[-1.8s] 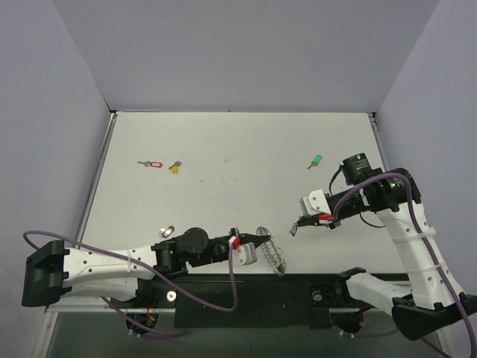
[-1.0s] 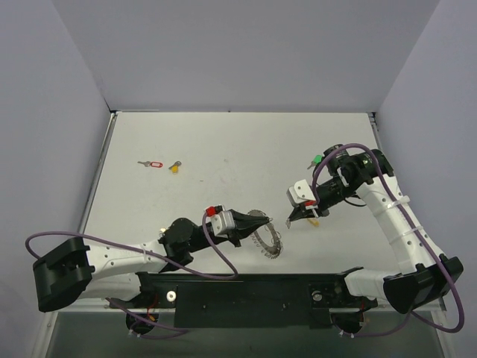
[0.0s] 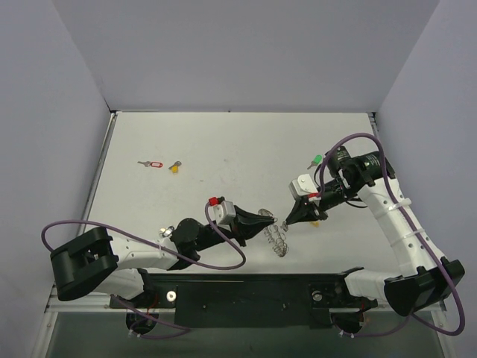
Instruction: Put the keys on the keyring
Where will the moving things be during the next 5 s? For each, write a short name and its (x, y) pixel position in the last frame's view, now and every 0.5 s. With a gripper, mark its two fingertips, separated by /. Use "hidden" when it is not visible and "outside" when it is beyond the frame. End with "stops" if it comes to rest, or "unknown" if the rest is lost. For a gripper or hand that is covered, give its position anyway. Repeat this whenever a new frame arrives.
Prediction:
large metal keyring with small rings: (273, 233) (271, 231) (271, 235) (266, 236) (265, 236) (265, 237) (265, 238) (258, 237) (249, 235) (237, 237) (233, 247)
key with black tag: (287, 224) (286, 226) (284, 224) (283, 224) (284, 226) (285, 228) (287, 229) (295, 224) (305, 217) (319, 210) (328, 209)
robot's left gripper: (273, 219)/(273, 219) (271, 220)/(271, 220) (272, 223)/(272, 223) (268, 225)/(268, 225) (262, 227)/(262, 227) (262, 231)/(262, 231) (265, 229)/(265, 229) (264, 229)/(264, 229) (258, 223)/(258, 223) (236, 226)/(236, 226) (231, 241)/(231, 241)
robot's right gripper: (287, 223)/(286, 220) (286, 227)/(285, 224) (282, 222)/(282, 220) (282, 222)/(281, 220) (285, 226)/(285, 224) (287, 229)/(286, 227) (287, 229)/(286, 226) (287, 229)/(286, 226) (294, 219)/(294, 217) (323, 210)/(323, 208) (346, 215)/(347, 214)

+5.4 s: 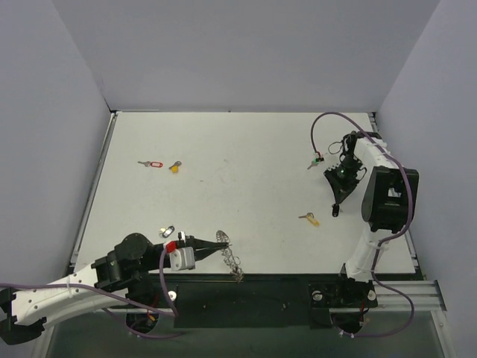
large metal keyring with small rings: (230, 256) (228, 252) (231, 253) (233, 252) (239, 250) (245, 248) (256, 241) (259, 234) (258, 231) stops
key with black tag: (335, 209) (331, 202) stops
robot's left gripper: (228, 245)/(228, 245) (229, 243)/(229, 243) (229, 243)/(229, 243) (229, 243)/(229, 243) (230, 242)/(230, 242) (245, 237)/(245, 237) (258, 227)/(258, 227) (260, 221)/(260, 221) (259, 217)/(259, 217) (259, 216)/(259, 216) (255, 211)/(255, 211)
robot's right gripper: (337, 204)/(339, 203) (331, 196)/(332, 195) (327, 195)/(329, 194) (326, 196)/(329, 195) (324, 195)/(330, 192) (308, 195)/(312, 187) (280, 226)/(275, 214) (270, 225)/(264, 215) (266, 224)/(262, 216) (261, 222)/(259, 218) (256, 213)/(256, 211)

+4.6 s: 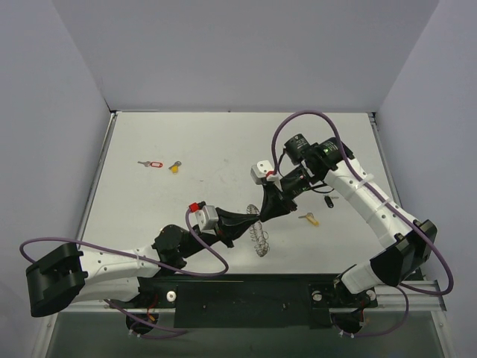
large metal keyring with small rings: (257, 230) (255, 229) (253, 228) (253, 229) (253, 233) (254, 236) (254, 236) (253, 235) (249, 239) (243, 244) (240, 242)
robot's left gripper: (258, 216)/(258, 216) (254, 210)/(254, 210) (252, 212)/(252, 212) (249, 211)/(252, 216) (251, 214)/(255, 222) (254, 218)/(256, 224) (254, 219)/(255, 223) (255, 221)/(255, 221) (247, 229)/(247, 229) (244, 234)/(244, 234) (239, 231)/(239, 231)
robot's right gripper: (260, 221)/(259, 218) (255, 212)/(255, 210) (254, 215)/(254, 213) (256, 220)/(256, 218) (257, 224)/(256, 222) (258, 226)/(257, 224) (257, 226)/(257, 224) (258, 226)/(257, 223) (265, 229)/(260, 215) (283, 228)/(278, 212) (284, 229)/(278, 214)

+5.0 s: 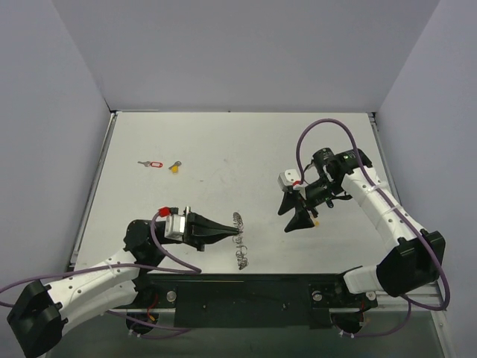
large metal keyring with small rings: (240, 241) (239, 235) (237, 228) (234, 220) (235, 216) (230, 217) (222, 230) (217, 226) stops
robot's left gripper: (238, 231)/(238, 231) (238, 229)/(238, 229) (234, 209)/(234, 209) (230, 201)/(230, 201) (232, 198)/(232, 198) (226, 200)/(226, 200) (218, 215)/(218, 215) stops
robot's right gripper: (285, 230)/(278, 214) (287, 231)/(281, 216) (288, 230)/(281, 216) (288, 231)/(281, 217) (288, 230)/(281, 216) (306, 205)/(306, 196) (329, 191)/(339, 189) (328, 187)/(335, 186) (325, 193)/(332, 192) (326, 193)/(331, 193) (325, 195)/(329, 195)

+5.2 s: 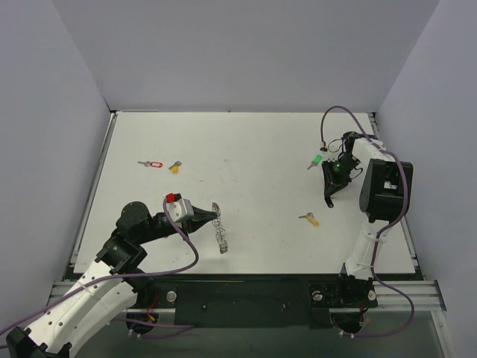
key with black tag: (329, 201) (329, 201) (329, 201) (328, 201) (326, 201) (326, 200) (324, 201) (324, 201) (324, 201) (324, 193) (323, 185)
robot's right gripper: (326, 195)/(329, 195) (325, 196)/(329, 195) (325, 197)/(328, 196) (325, 197)/(327, 196) (325, 197)/(326, 196) (324, 197)/(328, 196) (325, 197)/(327, 196) (325, 196)/(328, 196) (326, 196)/(328, 196) (326, 196)/(328, 196) (324, 185)/(326, 184)

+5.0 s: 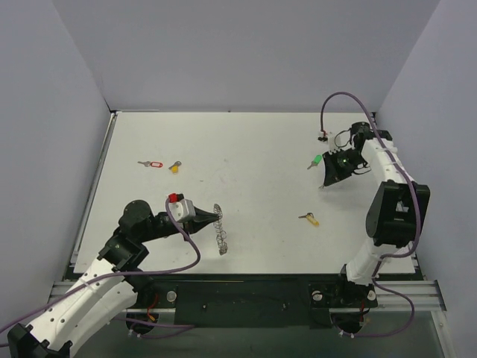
large metal keyring with small rings: (220, 230) (238, 223) (252, 224) (267, 225) (267, 225) (270, 226) stops
key with black tag: (323, 185) (306, 186) (298, 198) (290, 210) (286, 218) (283, 217) (280, 215) stops
robot's left gripper: (219, 217)/(219, 217) (239, 213)/(239, 213) (262, 221)/(262, 221) (268, 211)/(268, 211) stops
robot's right gripper: (325, 185)/(326, 185) (306, 185)/(306, 183) (292, 202)/(292, 199) (289, 211)/(288, 208) (287, 216)/(286, 213) (284, 215)/(283, 212) (280, 212)/(280, 210) (279, 211)/(278, 209) stops

